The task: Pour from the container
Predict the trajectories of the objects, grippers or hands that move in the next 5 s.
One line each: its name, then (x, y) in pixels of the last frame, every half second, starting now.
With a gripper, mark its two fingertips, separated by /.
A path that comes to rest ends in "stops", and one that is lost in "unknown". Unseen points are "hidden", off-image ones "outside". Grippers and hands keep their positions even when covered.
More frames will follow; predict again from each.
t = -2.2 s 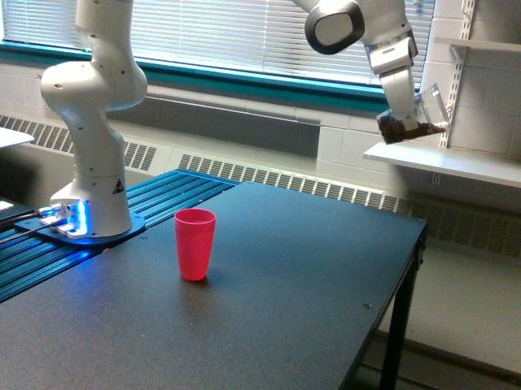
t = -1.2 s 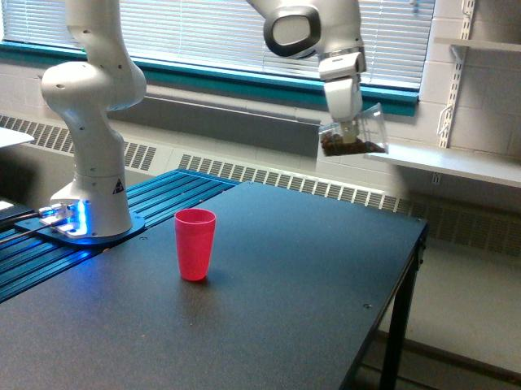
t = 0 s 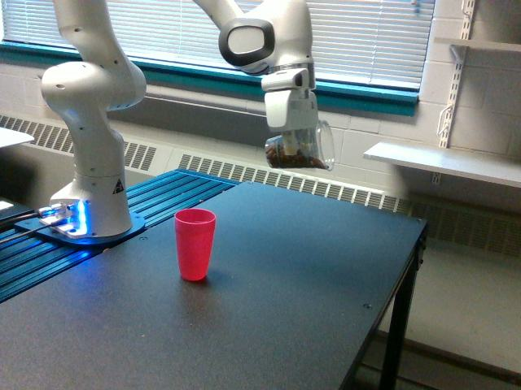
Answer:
clear plastic cup: (301, 148) (280, 144) (256, 139) (247, 142) (239, 144) (232, 146) (222, 146) (212, 146) stops
brown beans: (292, 160) (271, 156) (246, 149) (238, 152) (232, 154) (225, 155) (217, 155) (208, 155) (207, 158) (206, 160) (207, 156)
gripper: (301, 152)/(302, 151) (278, 149)/(280, 149) (255, 143)/(257, 144) (244, 146)/(247, 146) (239, 147)/(242, 147) (229, 148)/(232, 148) (217, 148)/(220, 148) (209, 148)/(213, 148) (203, 152)/(207, 152) (204, 152)/(207, 152) (206, 148)/(210, 148)

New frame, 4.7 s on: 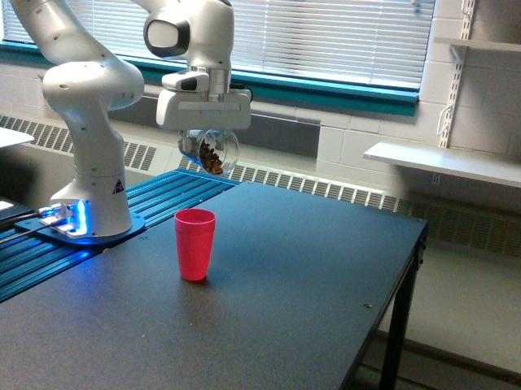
clear plastic cup: (209, 149) (208, 147) (202, 146) (197, 148) (193, 151) (192, 159) (191, 166) stops
brown beans: (208, 158) (207, 154) (200, 154) (195, 156) (190, 159) (189, 168) (189, 175) (189, 179) (190, 181) (190, 195) (192, 228)
gripper: (205, 151)/(209, 150) (205, 147)/(209, 147) (199, 147)/(203, 147) (192, 149)/(196, 148) (189, 151)/(193, 151) (187, 158)/(191, 158) (186, 164)/(190, 164) stops

